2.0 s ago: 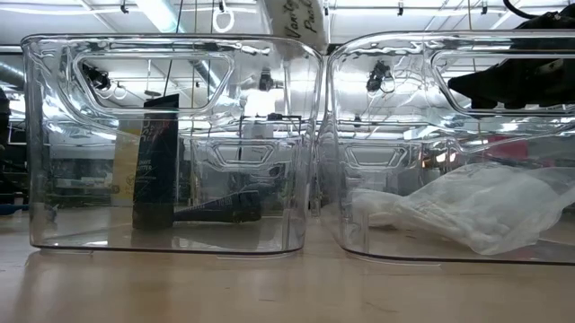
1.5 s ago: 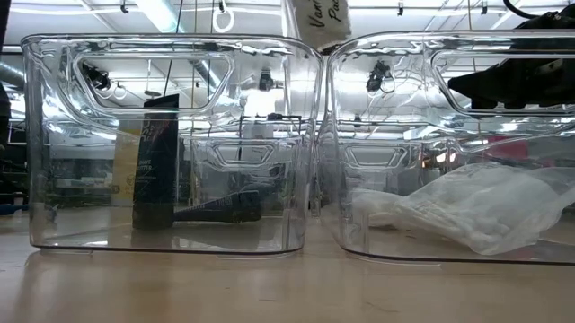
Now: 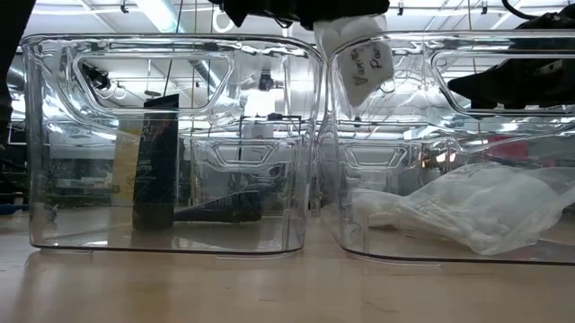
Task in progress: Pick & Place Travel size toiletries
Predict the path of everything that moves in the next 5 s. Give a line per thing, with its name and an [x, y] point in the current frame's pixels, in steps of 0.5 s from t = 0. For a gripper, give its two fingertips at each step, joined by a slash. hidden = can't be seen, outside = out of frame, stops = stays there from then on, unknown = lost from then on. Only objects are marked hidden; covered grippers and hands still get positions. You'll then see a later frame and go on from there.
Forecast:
white Vanity Pack pouch: [354, 55] [362, 50] [388, 78] [443, 161] stops
robot's left gripper: [387, 3]/[387, 2] outside outside [407, 2]/outside outside outside outside outside outside [292, 14]/[292, 14] [237, 47]/[237, 47]

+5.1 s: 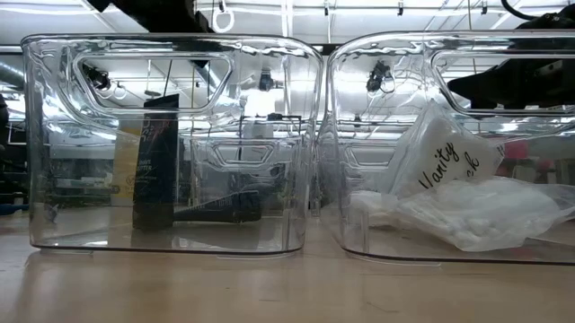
robot's left gripper: [226, 54]/[226, 54] [191, 71]/[191, 71] [155, 86]/[155, 86] [101, 87]/[101, 87] [60, 76]/[60, 76] [54, 91]/[54, 91] [42, 126]/[41, 125] [15, 156]/[12, 155] [4, 175]/outside outside outside

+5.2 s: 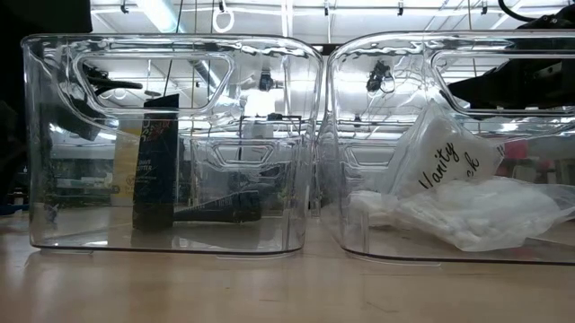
blue disposable razor: [22, 210] [22, 210] [21, 202] [20, 191] [29, 157] [56, 89] [72, 71] [117, 55] [169, 69] [208, 73] [222, 68]
robot's left gripper: outside outside outside outside [7, 165]/[2, 161] [64, 102]/[61, 96] [91, 76]/[87, 71] [138, 58]/[132, 53] [189, 68]/[186, 64] [224, 72]/[223, 69] [231, 70]/[232, 67]

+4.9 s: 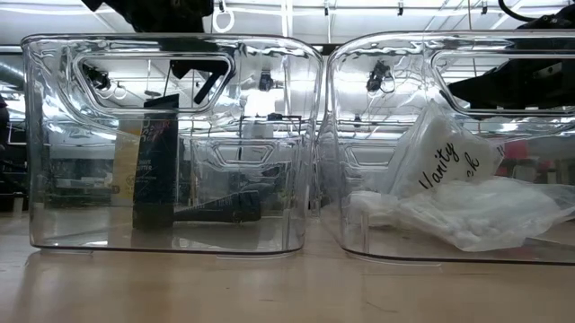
blue disposable razor: [218, 70] [239, 61] [255, 53] [275, 48] [282, 51] [300, 53] [307, 44] [314, 48] [328, 64] [327, 69] [329, 75]
robot's left gripper: [229, 71]/[230, 68] [244, 59]/[245, 57] [250, 46]/[250, 44] [279, 48]/[280, 46] [285, 50]/[286, 48] [308, 57]/[309, 55] [313, 41]/[314, 39] [322, 48]/[322, 45] [336, 73]/[337, 70] [339, 84]/[340, 82] [337, 70]/[338, 68]

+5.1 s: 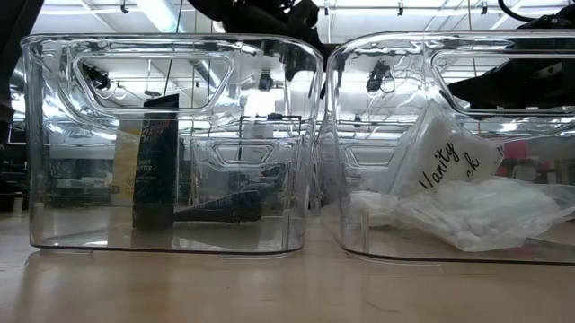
blue disposable razor: [329, 76] [320, 118] [301, 158] [286, 181] stops
robot's left gripper: [339, 68]/[339, 66] [352, 109]/[353, 107] [349, 147]/[351, 145] [345, 152]/[351, 144] [341, 155]/[351, 143] [337, 127]/[342, 117] [323, 126]/[326, 122] [290, 102]/[290, 100] [253, 93]/[253, 92] [214, 84]/[214, 83] [162, 88]/[162, 87]

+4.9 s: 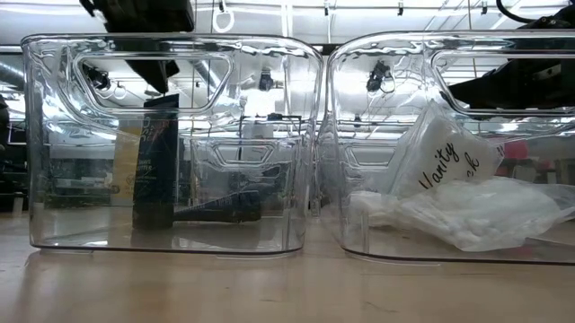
robot's left gripper: [168, 91]/[168, 91] [128, 68]/[127, 67] [29, 56]/[27, 54] outside outside outside outside outside outside outside outside

